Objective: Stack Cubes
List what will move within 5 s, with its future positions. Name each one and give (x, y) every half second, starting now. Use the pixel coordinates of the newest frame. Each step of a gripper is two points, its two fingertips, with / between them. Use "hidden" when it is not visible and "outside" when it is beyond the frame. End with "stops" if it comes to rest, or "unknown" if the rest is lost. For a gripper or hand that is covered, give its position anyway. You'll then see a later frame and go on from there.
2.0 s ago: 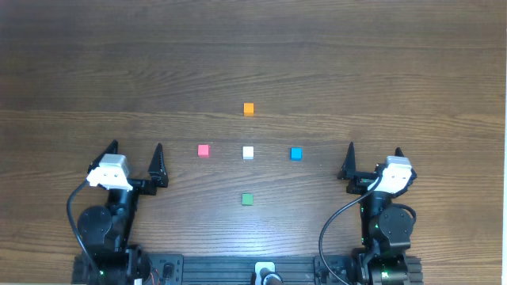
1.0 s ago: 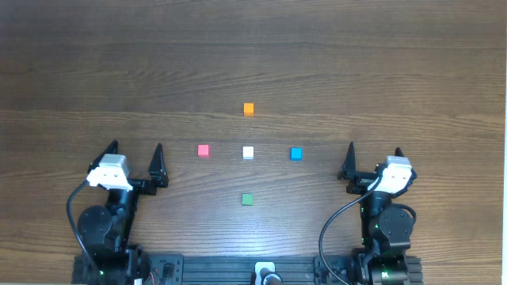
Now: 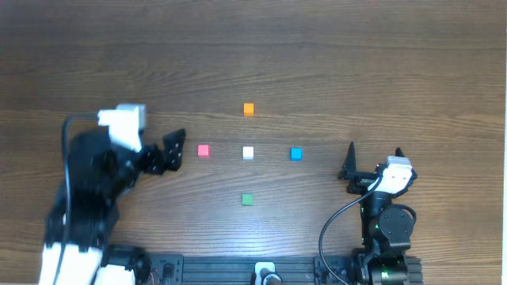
left gripper: (136, 127)/(184, 130) (176, 133)/(220, 135) (180, 144)/(222, 146) (183, 148)/(221, 149) (191, 150)/(216, 151) (197, 150)/(210, 151) (197, 150)/(210, 150) (201, 150)/(213, 150) (218, 148)/(230, 148) (235, 146)/(247, 146) (242, 147)/(254, 147)

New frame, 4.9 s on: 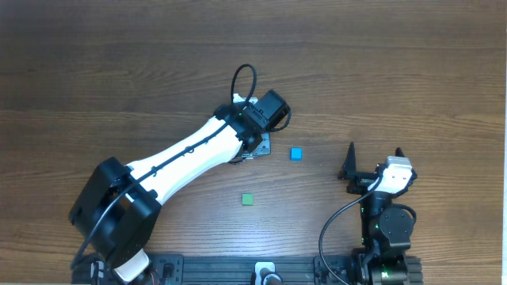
left gripper: (242, 146)/(254, 146) (242, 148)/(254, 148) (242, 149)/(254, 149) (242, 149)/(254, 149) (242, 150)/(254, 150) (242, 150)/(254, 150) (244, 139)/(267, 138) (246, 116)/(280, 114) (240, 108)/(266, 107) (240, 111)/(259, 110) (241, 110)/(257, 110)

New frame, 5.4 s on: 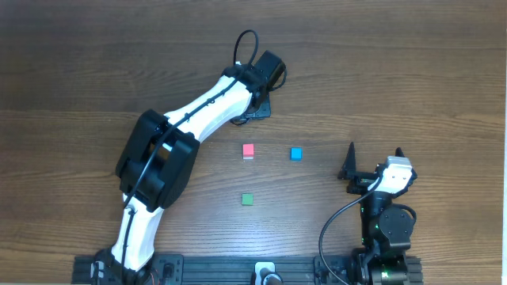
left gripper: (242, 109)/(255, 109) (242, 123)/(255, 123) (242, 137)/(255, 137) (242, 150)/(255, 150) (242, 147)/(254, 147) (242, 147)/(254, 147) (242, 147)/(255, 147) (242, 146)/(255, 146) (242, 146)/(254, 146) (241, 147)/(257, 147) (233, 128)/(256, 126)

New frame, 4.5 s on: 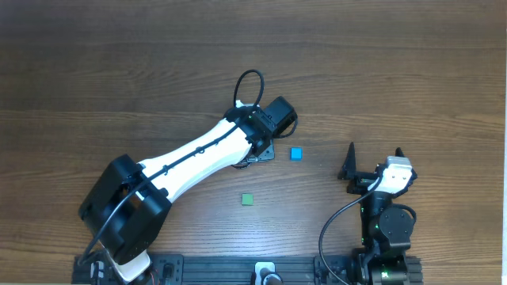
left gripper: (241, 147)/(257, 147) (233, 128)/(256, 126) (171, 89)/(205, 80) (102, 79)/(148, 69) (101, 121)/(149, 121) (109, 135)/(157, 140) (113, 139)/(159, 143) stops
right gripper: (352, 142)/(398, 147) (352, 142)/(398, 147) (352, 142)/(398, 147) (352, 142)/(398, 147) (352, 142)/(398, 147) (352, 142)/(398, 147) (352, 142)/(398, 147) (352, 142)/(398, 147) (330, 148)/(370, 147) (295, 166)/(334, 159) (259, 186)/(297, 177)

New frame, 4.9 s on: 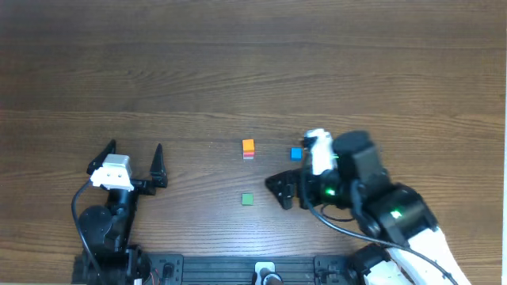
right gripper: (266, 182)/(304, 172) (233, 202)/(267, 196) (228, 207)/(260, 204) (230, 208)/(261, 208) (234, 201)/(261, 201) (237, 200)/(260, 200) (239, 201)/(257, 201) stops

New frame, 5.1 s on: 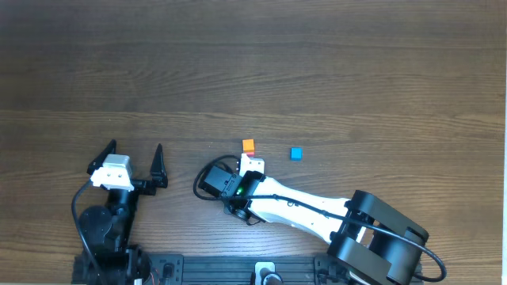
right gripper: (241, 199)/(253, 199) (242, 171)/(254, 172) (242, 151)/(254, 151) (241, 144)/(254, 144) (242, 142)/(255, 142) (242, 142)/(254, 142) (242, 141)/(254, 141) (242, 142)/(254, 142) (242, 142)/(254, 142) (235, 142)/(262, 142) (233, 136)/(271, 137)

